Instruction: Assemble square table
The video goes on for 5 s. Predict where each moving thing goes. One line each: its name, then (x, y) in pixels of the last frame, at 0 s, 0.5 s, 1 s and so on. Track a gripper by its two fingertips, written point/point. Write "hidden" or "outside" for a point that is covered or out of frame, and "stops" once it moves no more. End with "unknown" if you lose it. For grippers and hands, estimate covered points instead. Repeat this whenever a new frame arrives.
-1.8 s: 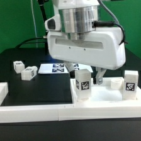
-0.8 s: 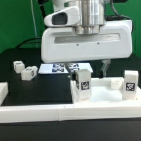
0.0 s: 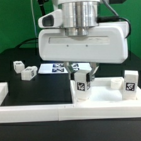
gripper: (76, 80)/(87, 81) (76, 79)/(83, 81) (81, 78)/(81, 82) (82, 76)/(92, 81) (79, 77)/(99, 81) (76, 81)/(103, 82) (80, 81)/(92, 83) (82, 81)/(89, 84) (87, 82)/(87, 85) (82, 81)/(99, 85) (74, 81)/(100, 83)

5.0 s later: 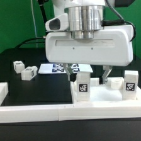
gripper: (74, 81)/(100, 83) (73, 82)/(101, 82) (74, 81)/(101, 83) (79, 81)/(95, 83) (79, 82)/(90, 83) (84, 82)/(88, 85) (85, 82)/(87, 85) (76, 82)/(94, 85) (71, 81)/(98, 82) (69, 82)/(96, 81) (76, 82)/(88, 82)

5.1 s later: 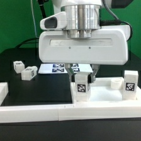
gripper: (76, 82)/(88, 82) (78, 80)/(85, 83) (83, 79)/(84, 83) (84, 80)/(80, 84) (84, 79)/(78, 83) (91, 74)/(80, 81) (102, 65)/(95, 72) (102, 66)/(96, 72) (102, 63)/(101, 70) (101, 64)/(101, 71) (100, 73)/(101, 80)

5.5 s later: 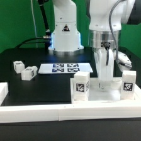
white tagged table leg: (82, 86) (82, 87) (82, 87) (82, 87) (79, 86) (82, 85) (91, 84) (93, 80) (104, 77) (105, 74) (104, 70)
white tagged table leg: (128, 85) (129, 85) (129, 85) (129, 85) (122, 82) (118, 77) (111, 72) (97, 68) (90, 65) (85, 64) (72, 64)
white square tabletop: (102, 93) (102, 93) (102, 93) (102, 93) (95, 92) (90, 90) (83, 87) (73, 86) (77, 85) (76, 84) (75, 83)
gripper: (101, 80)/(103, 88) (101, 81)/(102, 87) (102, 83)/(102, 84) (101, 83)/(102, 84) (91, 81)/(92, 82) (77, 81)/(78, 81) (65, 81)/(67, 82) (47, 82)/(49, 82) (47, 82)/(49, 83) (47, 82)/(49, 83) (55, 86)/(57, 86)

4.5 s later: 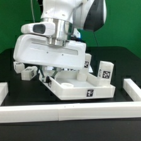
white tagged table leg: (105, 74) (104, 70) (106, 68) (106, 67) (114, 68) (116, 69) (117, 71) stops
white tagged table leg: (85, 64) (72, 64) hidden (70, 67) (77, 69) (79, 70) (79, 71) stops
white square tabletop: (76, 84) (75, 83) (81, 85) (88, 84) (100, 87) (102, 90) (102, 92) (102, 93) stops
gripper: (47, 82)/(49, 83) (55, 86)/(57, 86) (73, 91)/(74, 91) (82, 90)/(82, 90) (99, 94)/(99, 95) (101, 97)/(100, 98) (103, 97)/(98, 99) (103, 97)/(98, 99) (90, 71)/(88, 75) (70, 53)/(79, 60) (51, 45)/(70, 51)

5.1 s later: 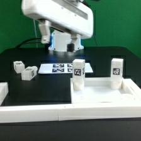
gripper: (44, 42)/(64, 48) (43, 47)/(67, 52) (18, 43)/(44, 47) outside/(22, 50) (5, 63)/(25, 64) (18, 64)/(38, 63) (13, 66)/(31, 65) (13, 67)/(31, 67) (19, 69)/(36, 68) (20, 72)/(36, 72) (23, 73)/(33, 73)

